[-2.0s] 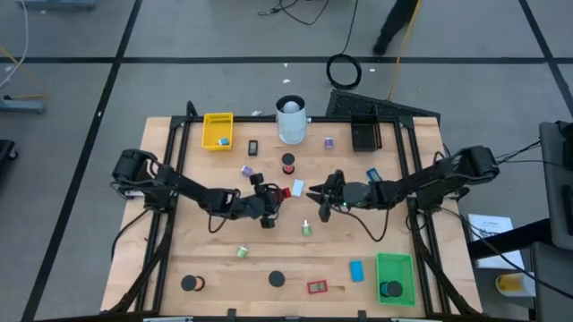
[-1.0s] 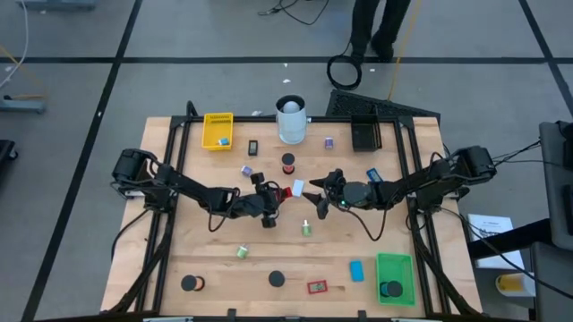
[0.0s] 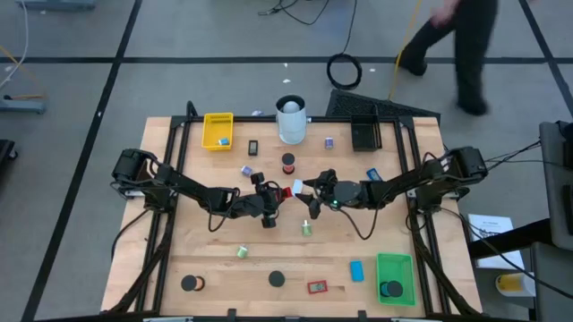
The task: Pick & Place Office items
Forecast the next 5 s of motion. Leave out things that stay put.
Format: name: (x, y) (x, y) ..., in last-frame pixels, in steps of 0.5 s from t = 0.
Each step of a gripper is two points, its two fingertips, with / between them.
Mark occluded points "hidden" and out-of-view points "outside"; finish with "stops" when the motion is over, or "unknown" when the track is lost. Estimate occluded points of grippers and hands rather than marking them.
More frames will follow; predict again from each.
red rectangular box: (286, 192) (286, 192) (286, 193) (286, 193) (292, 190) (297, 188) hidden (364, 131) (361, 132) (364, 131) (365, 131)
robot's left gripper: (282, 189)/(284, 198) (282, 189)/(284, 198) (282, 189)/(284, 198) (280, 186)/(284, 200) (268, 182)/(272, 198) (258, 188)/(260, 200) (259, 193)/(260, 202) stops
robot's right gripper: (295, 193)/(302, 182) (281, 192)/(289, 182) (283, 194)/(287, 188) (284, 191)/(286, 188) (285, 191)/(287, 188) (316, 172)/(318, 169) (355, 124)/(358, 123) (359, 124)/(361, 122) (353, 126)/(356, 124) (354, 126)/(357, 123) (362, 125)/(363, 124)

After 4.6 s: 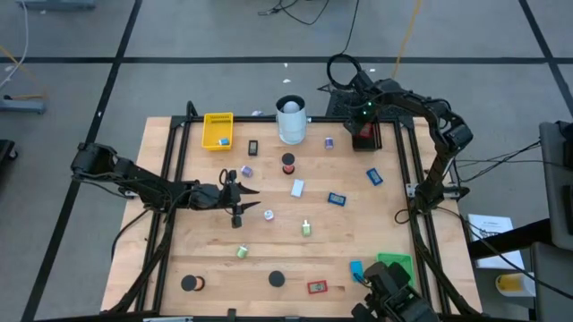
small white-topped bottle: (269, 215) (269, 215) (269, 215) (269, 215) (269, 215) (269, 215) (267, 211) (259, 193) (252, 179) hidden hidden
robot's left gripper: (260, 193)/(261, 202) (259, 193)/(260, 202) (260, 197)/(260, 199) (260, 199)/(260, 201) (262, 202)/(262, 205) (269, 203)/(270, 216) (271, 203)/(274, 222) (274, 209)/(275, 217) (242, 157)/(247, 164) (216, 131)/(221, 135) (219, 129)/(224, 134)
robot's right gripper: (355, 125)/(359, 121) (360, 124)/(360, 123) (333, 140)/(333, 140) (330, 146)/(330, 146) (323, 159)/(324, 158) (314, 164)/(314, 164) stops

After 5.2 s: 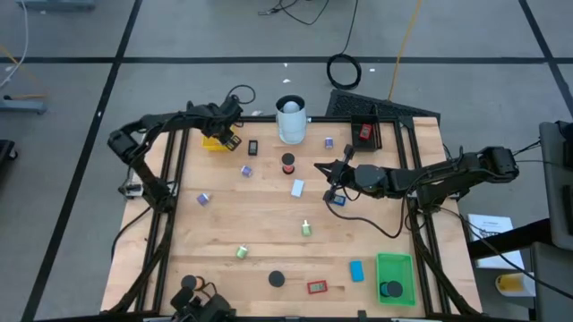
robot's left gripper: (218, 131)/(223, 136) (217, 131)/(224, 137) (220, 130)/(226, 137) (255, 161)/(255, 161) (255, 181)/(255, 182) (255, 181)/(255, 182) (255, 181)/(255, 183) (263, 189)/(263, 189) (264, 192)/(264, 193) stops
robot's right gripper: (314, 165)/(315, 164) (314, 165)/(315, 164) (314, 165)/(315, 164) (315, 161)/(315, 161) (327, 178)/(327, 178) (334, 201)/(338, 193) (321, 196)/(328, 181) (317, 185)/(320, 178) (316, 183)/(316, 183) (310, 180)/(311, 180) (317, 180)/(317, 180)

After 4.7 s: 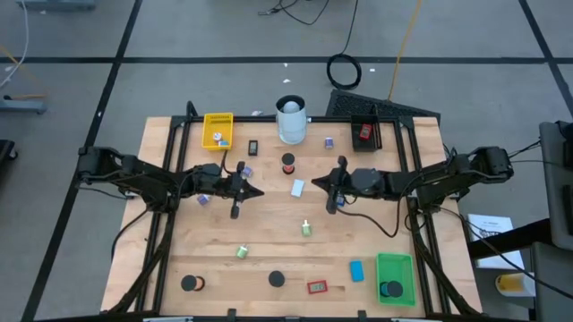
robot's right gripper: (312, 180)/(312, 180) (321, 181)/(321, 180) (330, 184)/(334, 177) (332, 185)/(339, 172) (330, 199)/(335, 185) (334, 205)/(338, 193) (336, 203)/(338, 197) (333, 196)/(334, 194) (326, 195)/(327, 193) (322, 204)/(323, 202) (327, 202)/(329, 196)

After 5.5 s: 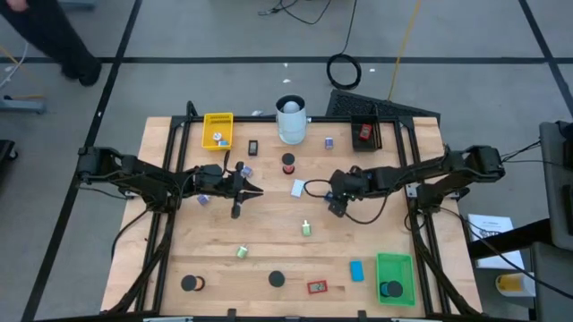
dark blue rectangular box: (332, 199) (332, 199) (332, 199) (332, 199) (333, 194) (334, 187) hidden hidden hidden hidden hidden
robot's right gripper: (329, 199)/(336, 188) (331, 205)/(338, 193) (331, 206)/(337, 197) (331, 206)/(338, 196) (335, 203)/(339, 197) (348, 169)/(354, 164) (357, 127)/(365, 127) (352, 130)/(360, 130) (351, 133)/(359, 134) (350, 133)/(360, 134) (354, 129)/(362, 128)

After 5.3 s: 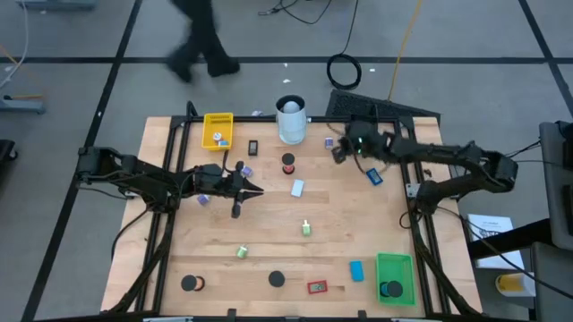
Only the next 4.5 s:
robot's left gripper: (264, 191)/(264, 193) (265, 190)/(264, 192) (257, 208)/(257, 211) (248, 223)/(248, 224) (244, 228)/(244, 232) (203, 195)/(210, 209) (198, 184)/(206, 197) (199, 188)/(208, 199) (199, 194)/(207, 203) (210, 195)/(214, 201)
robot's right gripper: (337, 140)/(338, 139) (322, 147)/(322, 147) stops

